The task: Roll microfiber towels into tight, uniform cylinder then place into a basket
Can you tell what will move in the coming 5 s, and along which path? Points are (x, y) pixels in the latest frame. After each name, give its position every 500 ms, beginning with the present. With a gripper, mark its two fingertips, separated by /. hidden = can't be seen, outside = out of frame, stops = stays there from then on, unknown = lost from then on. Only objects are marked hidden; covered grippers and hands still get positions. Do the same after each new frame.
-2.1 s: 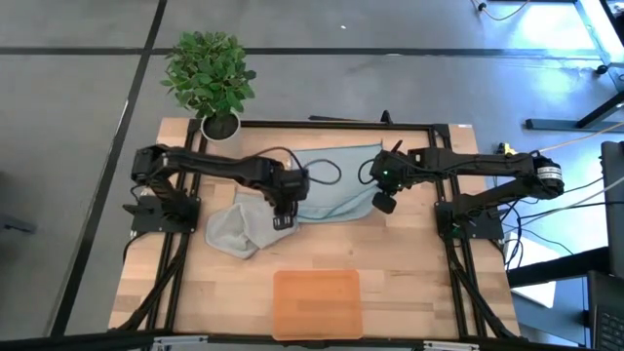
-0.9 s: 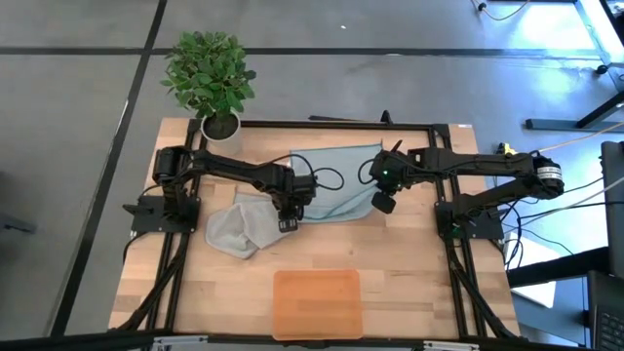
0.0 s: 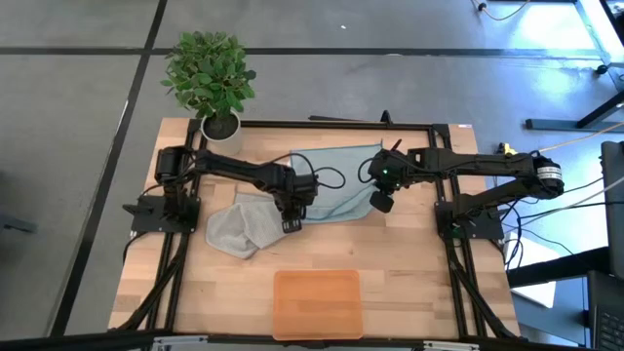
light blue microfiber towel: (337, 184) (337, 182) (339, 177) (340, 173) stops
robot's left gripper: (295, 215)/(295, 217) (296, 204)/(296, 204) (291, 175)/(291, 175) (291, 161)/(291, 161) (290, 156)/(290, 156) (294, 150)/(295, 151) (293, 150)/(296, 153) (297, 162)/(300, 165) stops
robot's right gripper: (374, 185)/(374, 184) (374, 183)/(375, 183) (382, 159)/(382, 159) (380, 145)/(380, 145) (381, 140)/(381, 139) (377, 143)/(382, 136) (364, 159)/(368, 151) (358, 174)/(361, 167) (354, 178)/(357, 171) (364, 176)/(369, 170) (363, 176)/(368, 170)

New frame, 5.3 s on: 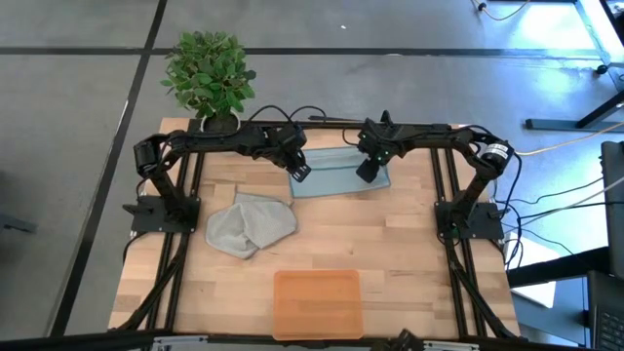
light blue microfiber towel: (338, 172) (339, 172) (339, 173) (339, 174) (340, 179) (340, 184) stops
robot's left gripper: (297, 162)/(300, 165) (297, 162)/(300, 165) (301, 170)/(303, 173) (298, 185)/(300, 189) (306, 201)/(308, 205) (310, 173)/(312, 177) (304, 175)/(306, 179) (305, 187)/(307, 191) (306, 191)/(308, 195) (299, 190)/(300, 194) (297, 199)/(299, 203)
robot's right gripper: (367, 167)/(373, 161) (360, 176)/(364, 170) (366, 187)/(368, 180) (370, 176)/(374, 169) (366, 166)/(370, 159) (378, 176)/(383, 170) (379, 182)/(384, 176) (371, 175)/(376, 169) (365, 164)/(370, 158) (368, 189)/(372, 182) (367, 177)/(371, 171)

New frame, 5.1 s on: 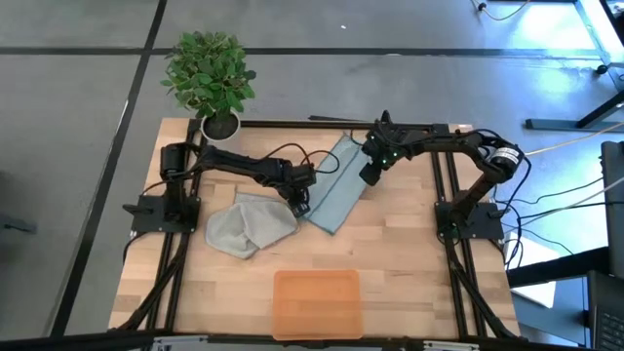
robot's left gripper: (299, 200)/(301, 204) (302, 207)/(304, 211) (304, 194)/(306, 198) (305, 205)/(307, 209) (311, 211)/(312, 216) (309, 196)/(310, 201) (305, 180)/(307, 185) (305, 180)/(306, 185) (299, 182)/(301, 187) stops
robot's right gripper: (365, 173)/(370, 167) (371, 173)/(376, 168) (374, 169)/(379, 163) (372, 171)/(377, 165) (363, 160)/(369, 154) (365, 166)/(369, 157) (369, 215)/(366, 205) (366, 229)/(361, 219) (361, 234)/(357, 226) (354, 227)/(354, 225) (348, 218)/(348, 218)

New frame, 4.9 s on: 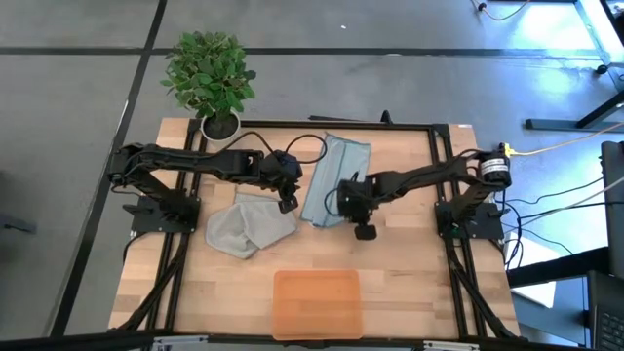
light blue microfiber towel: (336, 181) (337, 174) (339, 166) (344, 158) (350, 152) (352, 150) (352, 150) (351, 152) (350, 155) (348, 159) (342, 181)
robot's right gripper: (350, 222)/(350, 222) (348, 195)/(348, 195) (352, 168)/(352, 167) (364, 145)/(364, 145) (363, 137)/(364, 137) (370, 133)/(370, 133) (369, 134)/(375, 129) (362, 159)/(366, 153) (364, 167)/(370, 162) (363, 184)/(368, 178) (358, 217)/(360, 209)

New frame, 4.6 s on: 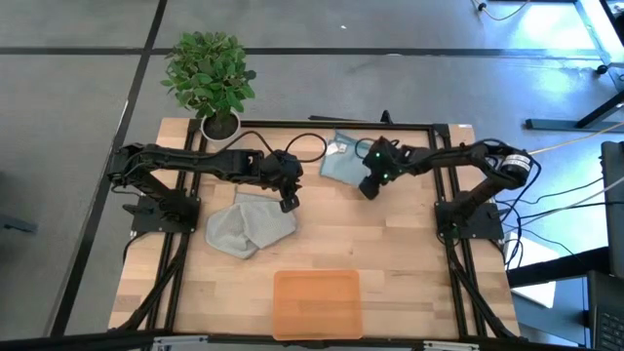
light blue microfiber towel: (348, 160) (341, 186) (336, 202) stops
robot's left gripper: (300, 181)/(301, 186) (300, 187)/(301, 192) (304, 194)/(304, 199) (304, 198)/(304, 204) (305, 202)/(305, 207) (308, 210)/(307, 215) (309, 208)/(308, 211) (311, 206)/(311, 214) (317, 217)/(315, 225) (315, 219)/(313, 226) (312, 222)/(311, 228)
robot's right gripper: (361, 190)/(365, 184) (358, 223)/(359, 215) (359, 220)/(359, 211) (354, 221)/(354, 211) (356, 221)/(356, 210) (356, 221)/(356, 210) (356, 219)/(355, 212) (356, 218)/(355, 203) (363, 229)/(359, 214) stops

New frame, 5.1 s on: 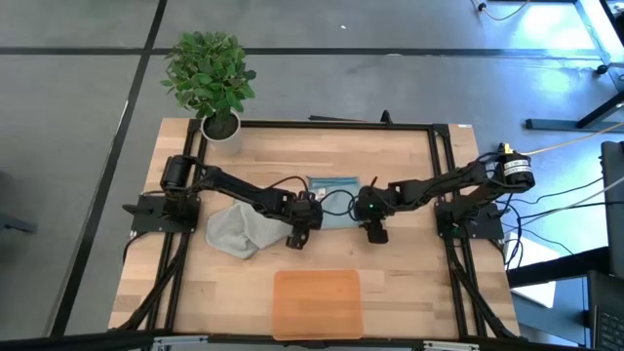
robot's left gripper: (311, 224)/(310, 227) (308, 230)/(308, 230) (302, 226)/(302, 226) (303, 220)/(303, 220) (304, 211)/(304, 211) (304, 209)/(304, 210) (301, 210)/(301, 210) (301, 210)/(301, 210) (301, 211)/(301, 211) (297, 206)/(299, 209) (297, 215)/(297, 220)
robot's right gripper: (361, 227)/(359, 217) (361, 229)/(361, 229) (356, 227)/(356, 227) (358, 221)/(358, 220) (357, 212)/(357, 212) (357, 210)/(358, 209) (350, 209)/(353, 205) (340, 217)/(340, 211) stops

